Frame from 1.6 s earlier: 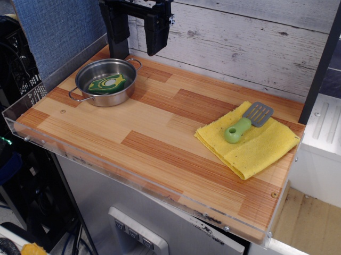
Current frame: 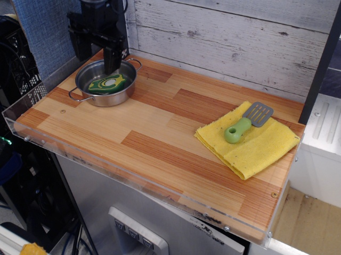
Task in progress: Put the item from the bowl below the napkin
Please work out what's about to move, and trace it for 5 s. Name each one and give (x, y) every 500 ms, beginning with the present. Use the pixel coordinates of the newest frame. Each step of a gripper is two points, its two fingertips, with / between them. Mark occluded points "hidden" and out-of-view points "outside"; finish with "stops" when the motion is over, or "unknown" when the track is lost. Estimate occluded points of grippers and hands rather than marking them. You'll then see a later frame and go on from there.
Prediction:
green toy soap bottle: (108, 84) (106, 83) (103, 82) (102, 80) (108, 72) (114, 65) (119, 57) (165, 82) (163, 122) (168, 143) (176, 153)
black robot gripper: (83, 60)/(110, 73) (83, 71)/(110, 82) (83, 81)/(110, 91) (84, 88)/(110, 96) (91, 82)/(113, 89) (97, 75)/(117, 81) (103, 69)/(120, 73) (148, 93)/(165, 99) (145, 135)/(163, 142) (150, 150)/(174, 161) (156, 152)/(190, 166)

